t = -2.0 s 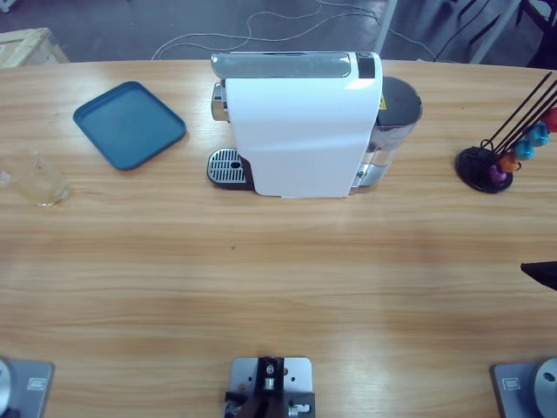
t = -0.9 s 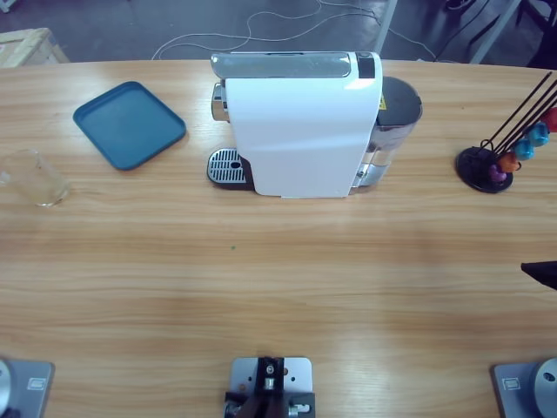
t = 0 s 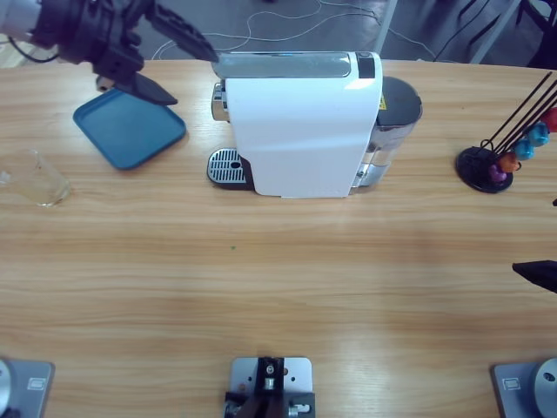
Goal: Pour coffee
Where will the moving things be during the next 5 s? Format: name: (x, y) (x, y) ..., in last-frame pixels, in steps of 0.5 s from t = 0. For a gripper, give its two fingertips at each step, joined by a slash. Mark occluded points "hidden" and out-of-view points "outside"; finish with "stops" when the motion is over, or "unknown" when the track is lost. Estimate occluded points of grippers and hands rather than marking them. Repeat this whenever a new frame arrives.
chrome coffee machine lever: (281, 65) (281, 65) (281, 65) (327, 42) (346, 33) stops
left gripper: (218, 61)/(178, 103) (232, 33)/(210, 73) (225, 62)/(225, 67) outside (80, 104)/(120, 137) (40, 135)/(70, 172) (0, 163)/(23, 206) (0, 158)/(32, 202) (0, 153)/(40, 198) (1, 153)/(43, 197) (7, 153)/(49, 199)
right gripper: (553, 203)/(512, 266) (544, 204)/(503, 266) (544, 204)/(503, 266) (544, 203)/(503, 265) outside outside (555, 99)/(542, 130) (555, 98)/(544, 127) (555, 96)/(546, 125) (555, 96)/(546, 125) (555, 97)/(537, 126)

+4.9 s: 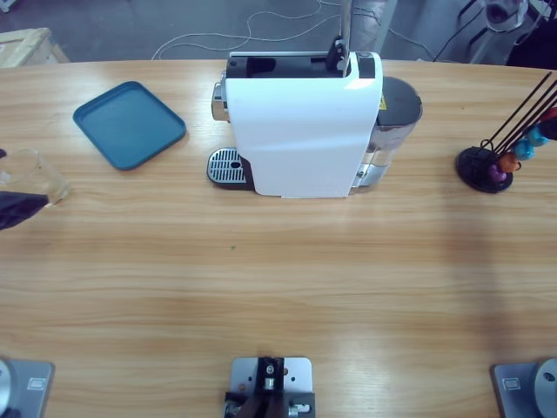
red coffee capsule: (551, 119) (551, 119) (551, 119) (551, 119) (551, 119) (553, 118) hidden hidden hidden (238, 24) (246, 40)
right gripper: (555, 98)/(538, 128) (554, 94)/(533, 117) (554, 97)/(537, 117) (554, 98)/(540, 118) (550, 104)/(545, 123) (548, 105)/(547, 123) outside outside outside (244, 12)/(245, 36) (251, 28)/(253, 51)

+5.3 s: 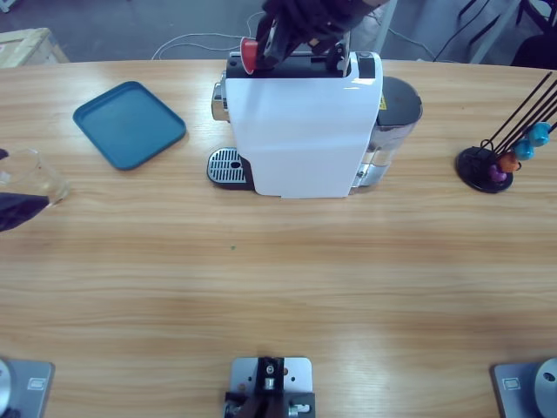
chrome coffee machine lever: (346, 33) (346, 33) (346, 33) (346, 33) (346, 33) (329, 33) (310, 31) (343, 35) (320, 43) (297, 50) (279, 58)
left gripper: (9, 154)/(50, 200) (9, 154)/(50, 200) (9, 154)/(50, 200) (5, 152)/(44, 197) (1, 150)/(37, 194) (0, 173)/(19, 216) (0, 186)/(7, 228) (0, 181)/(19, 226) (0, 178)/(23, 226) (0, 176)/(27, 227) (1, 173)/(31, 227)
right gripper: (258, 44)/(260, 66) (260, 36)/(253, 76) (262, 28)/(245, 87) outside outside outside (279, 21)/(271, 35) (467, 2)/(457, 15) (388, 14)/(382, 27) (309, 26)/(306, 38) (246, 37)/(246, 49)

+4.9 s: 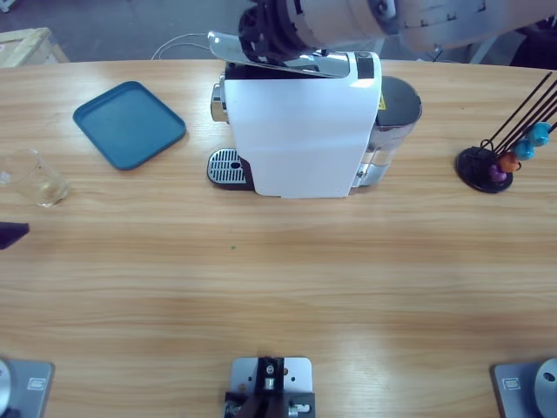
clear glass cup: (34, 178) (34, 178) (34, 178) (34, 178) (34, 178) (34, 178) (34, 178) (34, 178) (34, 178) (45, 178) (112, 133)
left gripper: (0, 174)/(30, 227) (4, 168)/(38, 228) (10, 164)/(36, 207) (16, 162)/(26, 172) (36, 160)/(44, 165) (40, 169)/(47, 173) (40, 169)/(47, 174) (47, 170)/(54, 176) (53, 169)/(60, 175) (67, 172)/(73, 177) (114, 113)/(141, 146)
right gripper: (245, 35)/(245, 47) (247, 46)/(247, 58) (319, 53)/(296, 75) (438, 57)/(378, 95) (482, 110)/(417, 154) (469, 123)/(405, 165) (459, 140)/(396, 181) (463, 165)/(403, 207) (462, 170)/(401, 213) (463, 170)/(402, 213) (472, 149)/(409, 187)

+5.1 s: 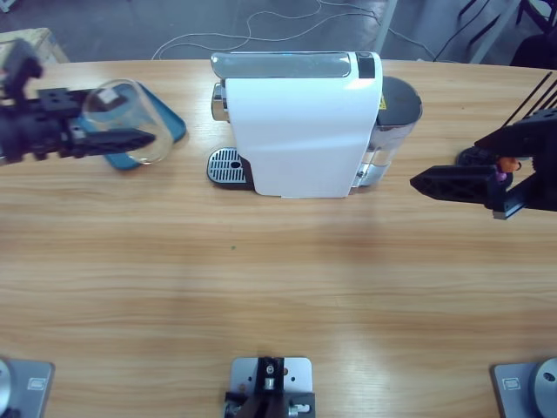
clear glass cup: (128, 122) (182, 152) (202, 144) (211, 144) (215, 145) stops
left gripper: (125, 98)/(157, 138) (187, 132)/(202, 169) (207, 124)/(221, 161) (215, 124)/(228, 160) (218, 124)/(233, 161) (205, 119)/(226, 162) (151, 122)/(180, 164) (98, 125)/(133, 166) (65, 126)/(105, 167) (65, 126)/(106, 167) (69, 129)/(110, 169)
right gripper: (474, 144)/(410, 181) (479, 143)/(414, 182) (479, 145)/(415, 185) (479, 143)/(415, 182) (480, 141)/(415, 180) (472, 134)/(412, 170) (437, 83)/(399, 107) (401, 32)/(386, 44) (373, 14)/(371, 19) (365, 33)/(364, 38) (367, 36)/(367, 41)

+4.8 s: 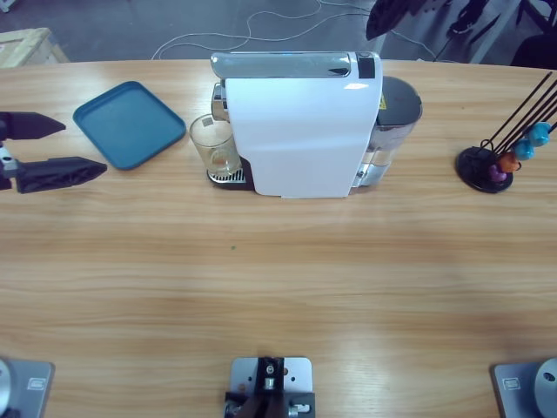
left gripper: (66, 127)/(108, 167) (73, 131)/(114, 171) (74, 132)/(115, 172) (74, 132)/(115, 172) (73, 132)/(114, 172) (72, 125)/(114, 165) (72, 125)/(114, 165) (72, 127)/(113, 168) (63, 138)/(102, 183) (52, 150)/(88, 202) (46, 157)/(80, 212)
right gripper: (368, 34)/(367, 39) (366, 39)/(366, 44) (363, 49)/(363, 55) (362, 51)/(362, 57) outside (358, 12)/(358, 17) (363, 17)/(363, 22) (367, 16)/(367, 21) (411, 64)/(395, 85) (465, 124)/(428, 166) (497, 160)/(448, 214)

